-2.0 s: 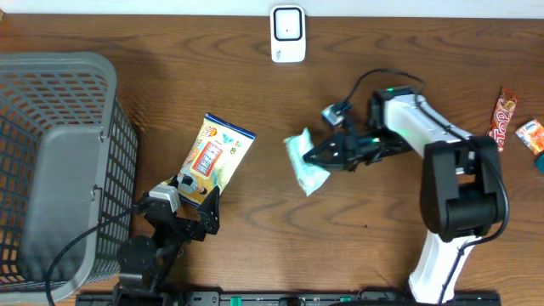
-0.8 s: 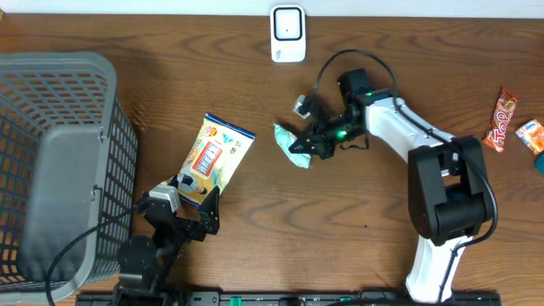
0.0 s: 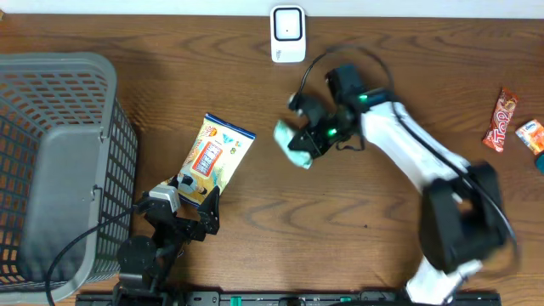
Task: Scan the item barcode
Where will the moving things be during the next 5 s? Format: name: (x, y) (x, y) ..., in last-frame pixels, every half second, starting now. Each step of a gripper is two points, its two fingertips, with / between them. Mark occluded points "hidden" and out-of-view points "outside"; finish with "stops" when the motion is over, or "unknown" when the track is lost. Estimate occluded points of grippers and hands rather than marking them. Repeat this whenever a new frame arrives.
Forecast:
small teal packet: (292, 144) (317, 105) (319, 106) (313, 117) (314, 125) (315, 128) (312, 125) (309, 122) (302, 122) (293, 116) (291, 68)
right gripper: (288, 147)/(292, 144) (313, 111)/(317, 108) (314, 112)/(319, 109) (308, 121)/(313, 119) (309, 125)/(312, 125) (310, 125)/(313, 126) (306, 124)/(310, 124) (303, 123)/(307, 122) (296, 125)/(301, 123) (288, 119)/(292, 116) (288, 76)/(292, 73)

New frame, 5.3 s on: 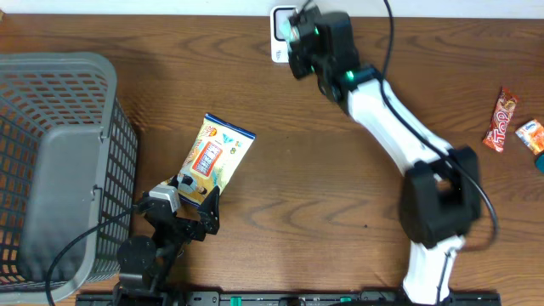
small teal packet: (292, 32) hidden hidden (430, 68) (480, 106) (492, 107) (497, 107) stops
red candy bar: (501, 120) (501, 120) (501, 120) (503, 123) (509, 130) stops
right gripper: (289, 44)/(293, 41) (291, 38)/(296, 36) (319, 42)/(324, 40) (421, 59)/(427, 59) (471, 84)/(481, 85) (490, 47)/(515, 44) (479, 31)/(512, 19) (392, 47)/(417, 19) (301, 84)/(323, 56) (233, 128)/(258, 109) (166, 172)/(194, 162)

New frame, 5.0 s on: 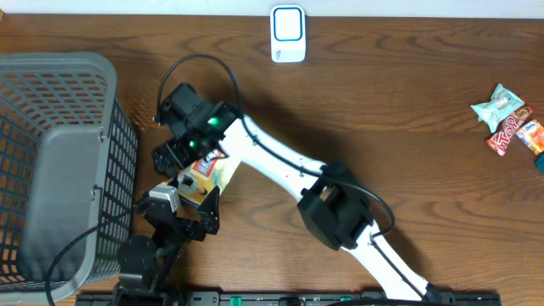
yellow snack bag with blue edges: (212, 161) (271, 181) (277, 181) (281, 186) (283, 188) (283, 188) (288, 185) (296, 182) (297, 182) (296, 177) (290, 174)
right gripper: (166, 172)/(194, 162) (219, 182)/(245, 167) (231, 155)/(262, 139) (247, 194)/(272, 175) (248, 207)/(271, 188) (238, 203)/(263, 186) (266, 215)/(287, 198) (273, 184)/(301, 165) (283, 202)/(303, 183) (292, 195)/(304, 182) (287, 188)/(295, 180)

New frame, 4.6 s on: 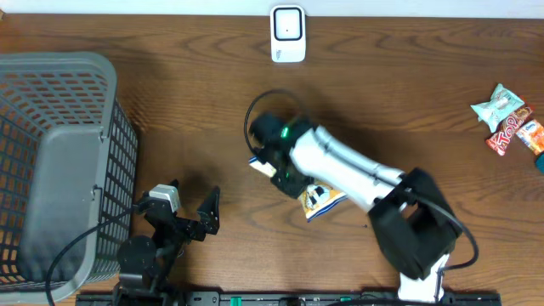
yellow snack bag with blue edges: (296, 176) (288, 174) (280, 172) (280, 173) (281, 174) (283, 175) (284, 176) (289, 153) (322, 114) (328, 57) (332, 52)
right gripper: (294, 192)/(304, 180) (285, 187)/(293, 180) (276, 182)/(281, 180) (275, 183)/(280, 181) (276, 184)/(281, 182) (277, 186)/(282, 184) (279, 188)/(284, 186) (286, 160)/(291, 157) (318, 122)/(323, 119) (319, 74)/(324, 71) (318, 69)/(324, 67)

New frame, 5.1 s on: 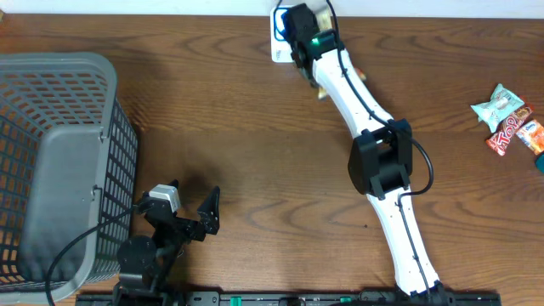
small teal packet: (497, 107) (497, 107) (508, 105) (517, 104) stops
yellow snack bag with blue edges: (333, 54) (405, 81) (470, 95) (489, 103) stops
right gripper: (319, 71)/(324, 68) (397, 86)/(402, 84) (460, 90)/(472, 88) (466, 61)/(513, 61) (466, 59)/(515, 64) (499, 113)/(538, 124) (478, 135)/(539, 141) (446, 146)/(524, 146) (427, 157)/(495, 158) (410, 164)/(469, 165) (406, 168)/(459, 172)

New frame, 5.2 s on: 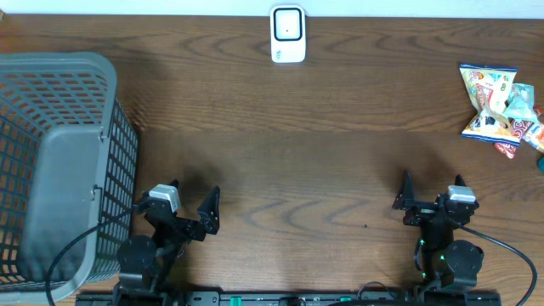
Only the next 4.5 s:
left gripper: (176, 179)/(217, 187) (176, 179)/(217, 187) (174, 179)/(215, 186) (155, 173)/(201, 175) (147, 172)/(196, 174) (142, 172)/(193, 173) (138, 173)/(188, 173) stops

